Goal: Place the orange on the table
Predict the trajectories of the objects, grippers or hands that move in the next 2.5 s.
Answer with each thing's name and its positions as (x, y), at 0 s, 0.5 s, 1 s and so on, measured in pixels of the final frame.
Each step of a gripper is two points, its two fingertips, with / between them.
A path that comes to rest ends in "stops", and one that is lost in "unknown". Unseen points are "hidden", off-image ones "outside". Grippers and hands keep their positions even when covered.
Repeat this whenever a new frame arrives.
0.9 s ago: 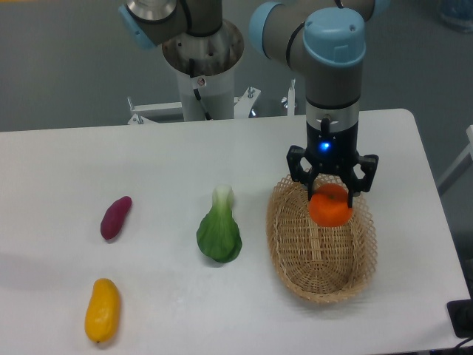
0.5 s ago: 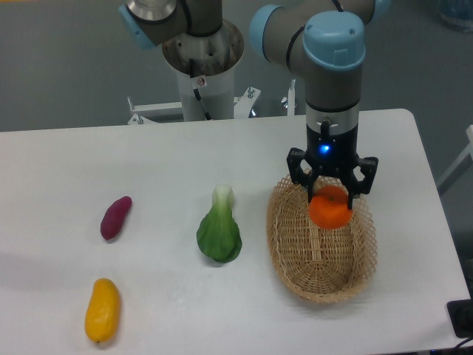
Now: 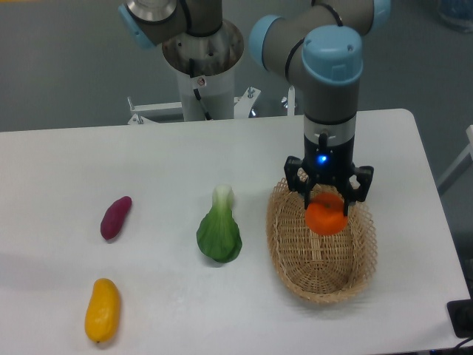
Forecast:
orange: (327, 214) (302, 247) (238, 276) (201, 290) (186, 294) (173, 297)
gripper: (344, 211)/(310, 205) (317, 246)/(285, 243) (256, 275)/(225, 274) (195, 288)/(166, 285) (184, 288)/(154, 284) (189, 288)/(148, 282)

